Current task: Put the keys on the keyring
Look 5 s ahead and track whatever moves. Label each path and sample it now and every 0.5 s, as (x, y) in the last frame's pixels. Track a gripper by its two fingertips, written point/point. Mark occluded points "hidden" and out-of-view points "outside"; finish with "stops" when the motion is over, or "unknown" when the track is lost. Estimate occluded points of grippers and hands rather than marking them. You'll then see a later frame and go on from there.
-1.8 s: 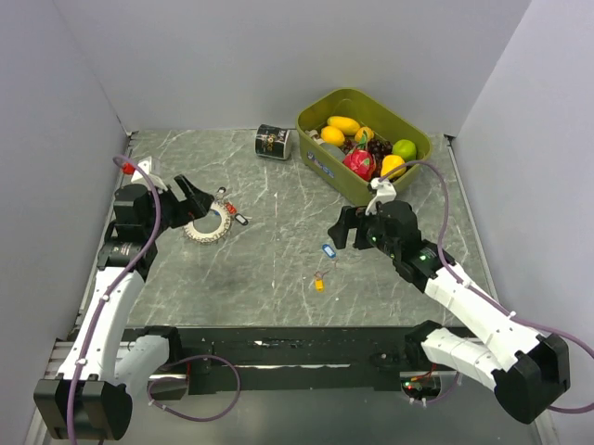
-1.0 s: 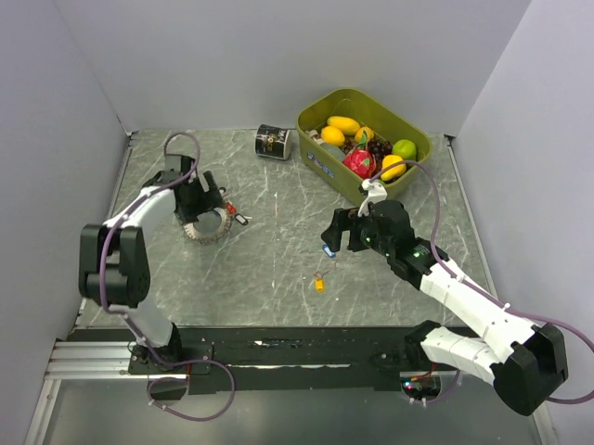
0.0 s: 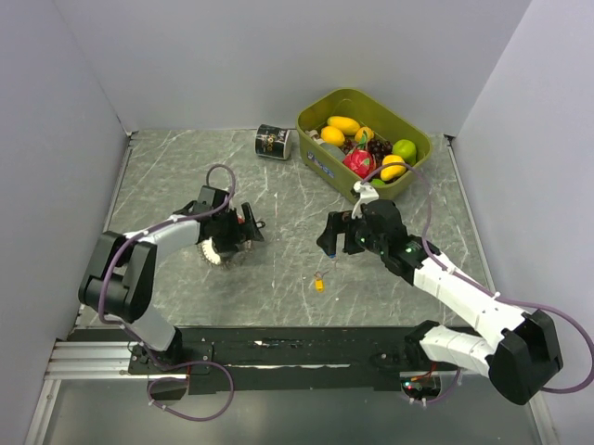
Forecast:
metal disc keyring with tagged keys: (224, 245) (227, 245) (231, 246) (242, 248) (253, 248) (258, 248) stops
robot's left gripper: (238, 248)/(262, 239) (206, 224)/(233, 212) (197, 241)/(219, 228) (225, 238)/(246, 228) (223, 242)/(246, 233) (223, 256)/(245, 246) (229, 252)/(250, 243) (225, 249)/(247, 241) (222, 243)/(244, 236) (232, 243)/(246, 242) (239, 242)/(244, 242)
robot's right gripper: (318, 241)/(344, 236) (312, 247)/(338, 242) (307, 254)/(332, 248) (305, 253)/(330, 247) (297, 246)/(322, 241) (274, 245)/(291, 241) (271, 265)/(280, 263) (261, 277)/(275, 272) (278, 242)/(295, 239) (283, 249)/(300, 246) (286, 247)/(303, 244)

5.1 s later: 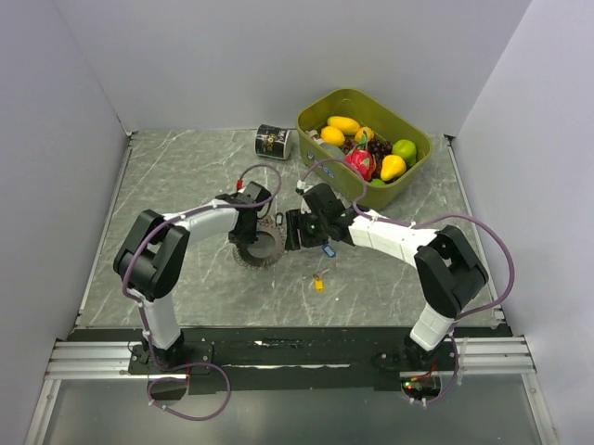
metal disc keyring with tagged keys: (259, 245) (259, 257) (259, 261) (259, 257) (260, 255) (260, 259) (260, 260) (260, 260) (260, 260) (259, 259) (256, 257)
robot's left gripper: (240, 243)/(245, 243) (228, 249)/(252, 251) (221, 250)/(249, 245) (232, 269)/(253, 259) (238, 254)/(255, 245) (218, 250)/(242, 242) (218, 246)/(242, 239) (224, 256)/(247, 250) (229, 265)/(252, 262) (232, 258)/(252, 259) (229, 246)/(243, 251)
robot's right gripper: (287, 247)/(304, 244) (281, 245)/(298, 242) (270, 245)/(287, 239) (272, 249)/(284, 244) (279, 260)/(285, 258) (270, 267)/(291, 261) (275, 254)/(298, 248) (274, 258)/(296, 251) (274, 257)/(296, 250) (283, 257)/(306, 250) (296, 253)/(320, 247)

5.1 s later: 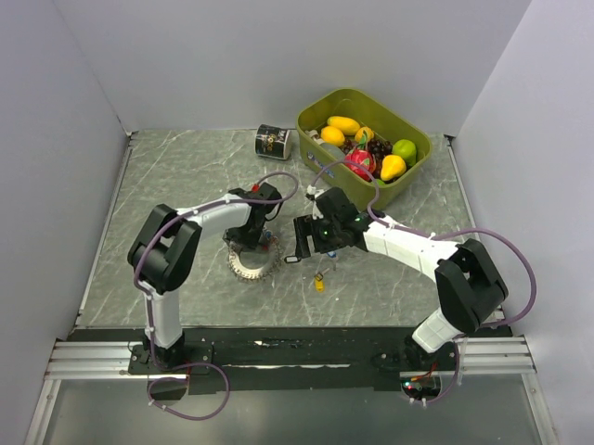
robot's left gripper: (229, 244)/(242, 249) (220, 224)/(246, 224) (219, 277)/(239, 266) (233, 269)/(244, 261) (230, 249)/(238, 246) (215, 245)/(235, 240) (209, 241)/(228, 237) (215, 251)/(233, 247) (219, 256)/(237, 251) (223, 257)/(240, 253) (228, 264)/(238, 261)
robot's right gripper: (298, 254)/(321, 248) (285, 245)/(307, 238) (270, 243)/(288, 237) (278, 247)/(280, 246) (271, 267)/(273, 266) (264, 277)/(268, 275) (257, 263)/(270, 258) (251, 245)/(253, 245) (260, 257)/(260, 257) (269, 266)/(269, 266) (263, 259)/(263, 259)

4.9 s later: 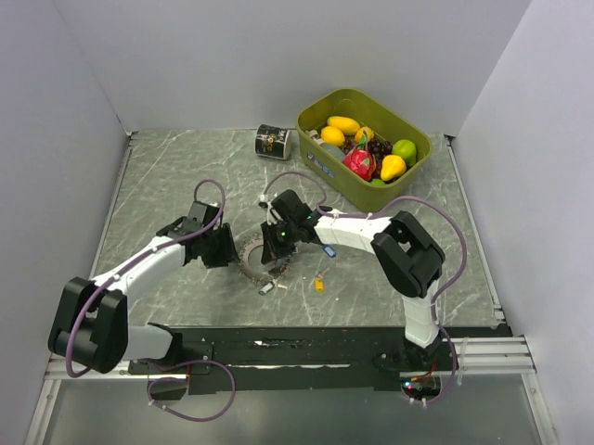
metal disc keyring with tagged keys: (263, 258) (263, 258) (263, 260) (264, 272) stops
robot's left gripper: (228, 264)/(239, 261) (227, 270)/(237, 267) (236, 265)/(240, 264) (239, 263)/(239, 263) (231, 257)/(243, 253) (225, 258)/(241, 252) (209, 247)/(226, 238) (213, 253)/(228, 244) (215, 256)/(230, 247) (226, 273)/(241, 265) (234, 276)/(246, 270)
robot's right gripper: (263, 262)/(263, 262) (273, 255)/(273, 255) (281, 253)/(281, 253) (281, 254)/(281, 254) (281, 253)/(281, 253) (269, 256)/(275, 255) (248, 257)/(266, 249) (241, 268)/(258, 258) (245, 271)/(261, 262) (279, 279)/(297, 275) (281, 278)/(289, 276)

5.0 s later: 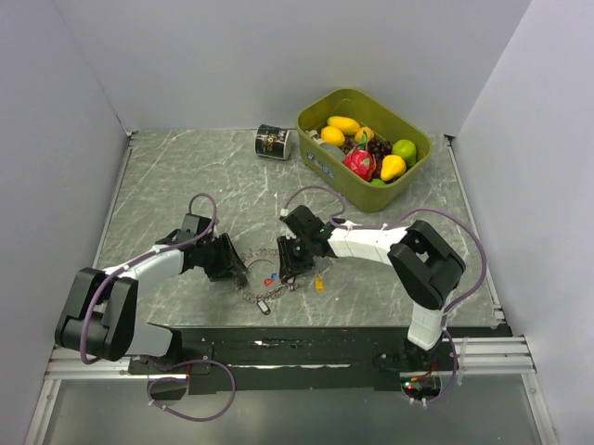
robot's right gripper: (281, 277)/(288, 275) (285, 260)/(288, 260) (281, 255)/(282, 255) (284, 271)/(284, 271) (284, 273)/(284, 273) (286, 266)/(286, 266) stops

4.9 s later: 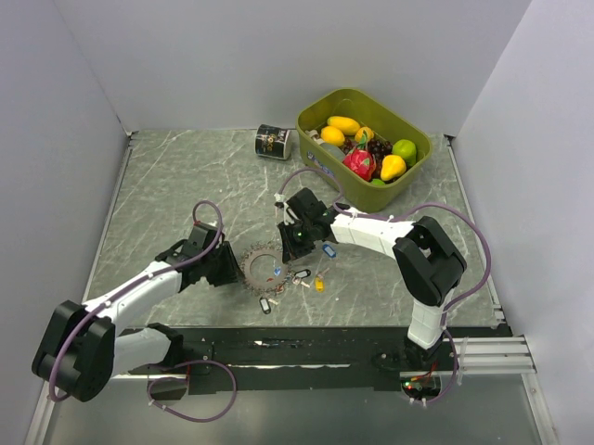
metal disc keyring with tagged keys: (265, 269) (265, 269) (265, 269) (265, 269) (265, 269) (269, 264) (273, 259) stops
robot's left gripper: (236, 279)/(244, 277) (232, 265)/(247, 259) (192, 247)/(210, 230) (177, 247)/(193, 227) (177, 248)/(194, 229) (179, 249)/(196, 230) (185, 250)/(201, 232) (216, 259)/(232, 246) (237, 267)/(246, 261) (247, 271)/(251, 269) (248, 265)/(248, 265)
robot's right gripper: (284, 262)/(284, 262) (257, 280)/(267, 272) (239, 284)/(239, 284) (245, 291)/(245, 291) (249, 293)/(249, 293) (254, 281)/(254, 281) (258, 264)/(258, 264) (256, 267)/(262, 261) (254, 270)/(260, 265) (261, 270)/(268, 265) (262, 267)/(268, 262)

